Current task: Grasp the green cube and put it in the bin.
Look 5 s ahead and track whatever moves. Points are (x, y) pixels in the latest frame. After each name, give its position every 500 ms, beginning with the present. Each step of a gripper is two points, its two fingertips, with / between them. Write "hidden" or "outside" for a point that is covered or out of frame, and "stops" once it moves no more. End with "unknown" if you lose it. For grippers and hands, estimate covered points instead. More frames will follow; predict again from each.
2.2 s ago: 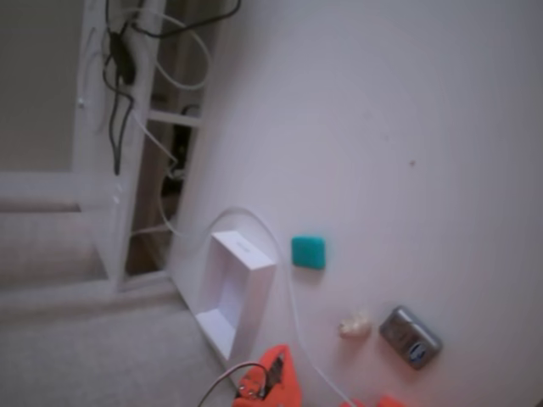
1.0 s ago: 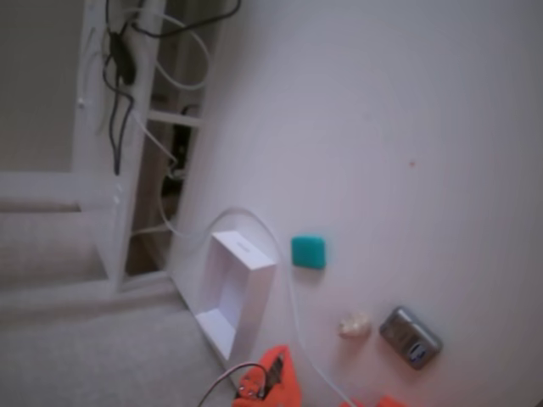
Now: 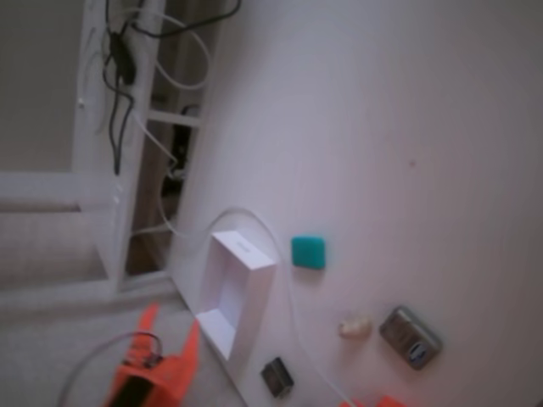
green cube: (308, 252) (308, 252) (308, 252) (308, 252) (308, 252) (308, 252) (309, 254) (309, 255) (310, 257) (310, 257) (297, 242)
orange gripper: (155, 304)/(197, 321) (48, 287)/(124, 301) (126, 253)/(179, 307) (274, 222)/(284, 291) (307, 212)/(313, 277) (300, 214)/(307, 276) (305, 222)/(310, 275) (310, 231)/(313, 275) (314, 238)/(315, 275) (314, 238)/(315, 275) (298, 224)/(304, 258)

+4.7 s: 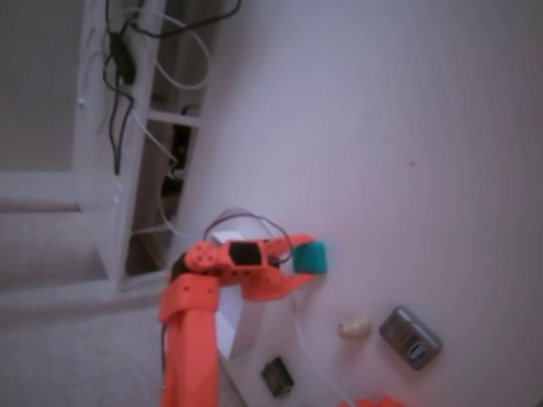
green cube: (310, 257) (286, 228) (266, 217) (260, 214) (260, 213) (260, 213) (261, 214) (263, 217) (248, 214) hidden (240, 213)
orange gripper: (314, 238)/(315, 275) (285, 211)/(295, 243) (230, 226)/(239, 240) (223, 202)/(250, 222) (229, 195)/(271, 219) (233, 199)/(278, 219) (246, 209)/(281, 228) (259, 214)/(275, 224) (260, 211)/(283, 224) (270, 205)/(280, 212) (173, 190)/(214, 192)

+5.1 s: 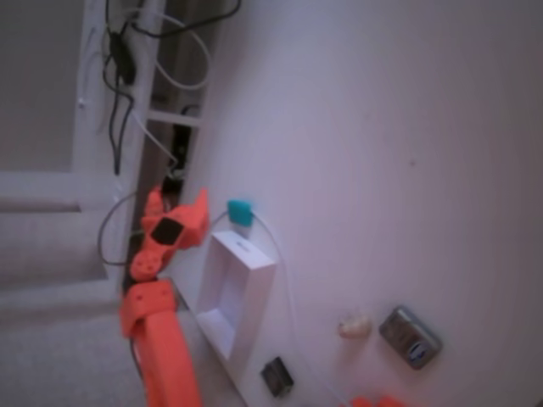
white cable: (267, 227) (267, 227) (272, 220) (274, 219) (276, 218) (277, 217) (277, 217) (277, 216) (279, 213) (280, 210) (281, 209)
orange gripper: (158, 187)/(204, 189) (192, 219)/(256, 228) (204, 202)/(258, 207) (225, 209)/(268, 218) (245, 217)/(279, 228) (239, 216)/(279, 230) (188, 202)/(251, 212) (210, 213)/(266, 221) (215, 215)/(266, 222) (220, 217)/(266, 223) (222, 214)/(265, 219)

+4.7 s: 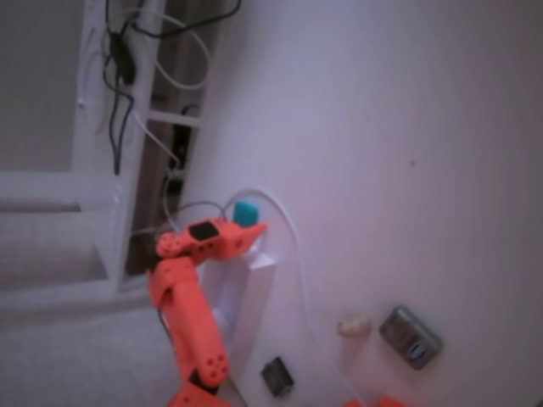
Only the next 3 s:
green cube: (246, 215) (246, 215) (246, 215) (257, 223) (266, 231) stops
orange gripper: (221, 218)/(266, 224) (223, 211)/(265, 216) (224, 205)/(263, 208) (245, 221)/(272, 226) (262, 234)/(280, 244) (243, 226)/(284, 242) (236, 218)/(289, 234)

